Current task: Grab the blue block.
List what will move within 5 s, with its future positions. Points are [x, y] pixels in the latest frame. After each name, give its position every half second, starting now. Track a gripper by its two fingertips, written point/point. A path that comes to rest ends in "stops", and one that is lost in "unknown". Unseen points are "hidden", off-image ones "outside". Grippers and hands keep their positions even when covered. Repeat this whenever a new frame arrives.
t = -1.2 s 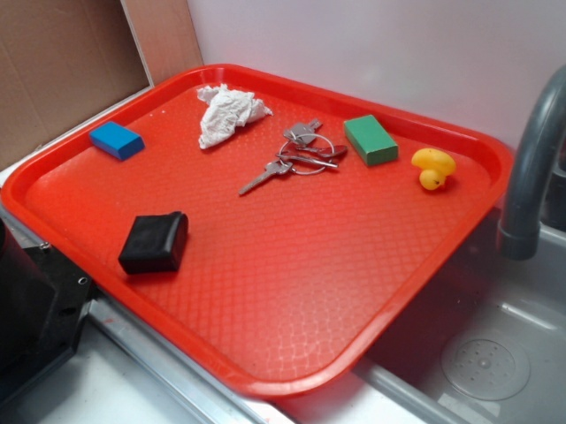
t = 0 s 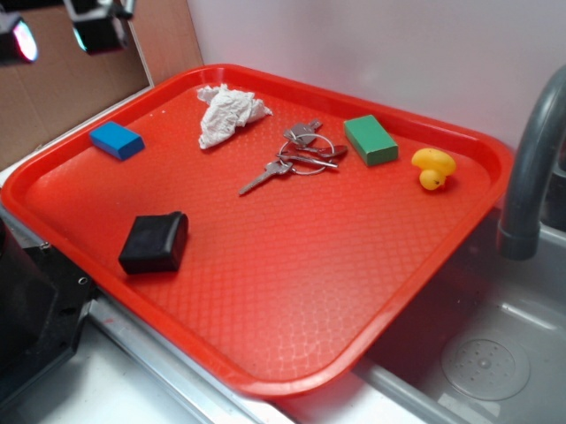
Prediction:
blue block: [117, 140] [117, 140] [117, 140] [117, 140] [119, 139] [128, 134] [132, 119] [121, 93] [93, 38] hidden hidden
robot gripper: [19, 53]/[92, 44] [51, 92]/[115, 70] [59, 117]/[117, 94] [67, 124]/[123, 101] [83, 134]/[135, 109] [111, 151]/[158, 123] [110, 131]/[157, 108] [98, 99]/[143, 86] [70, 40]/[115, 36] outside outside

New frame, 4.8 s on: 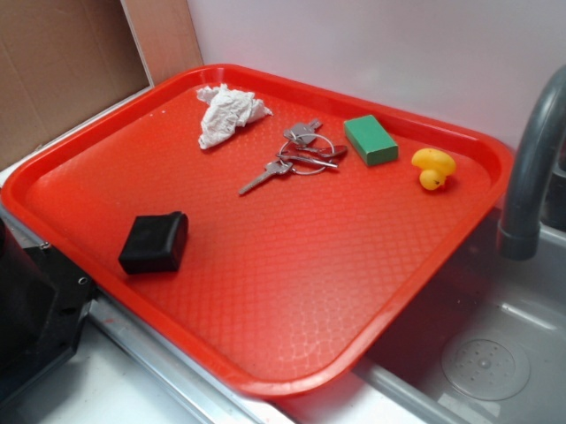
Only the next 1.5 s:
blue block: hidden [136, 5] [154, 29] [168, 48]

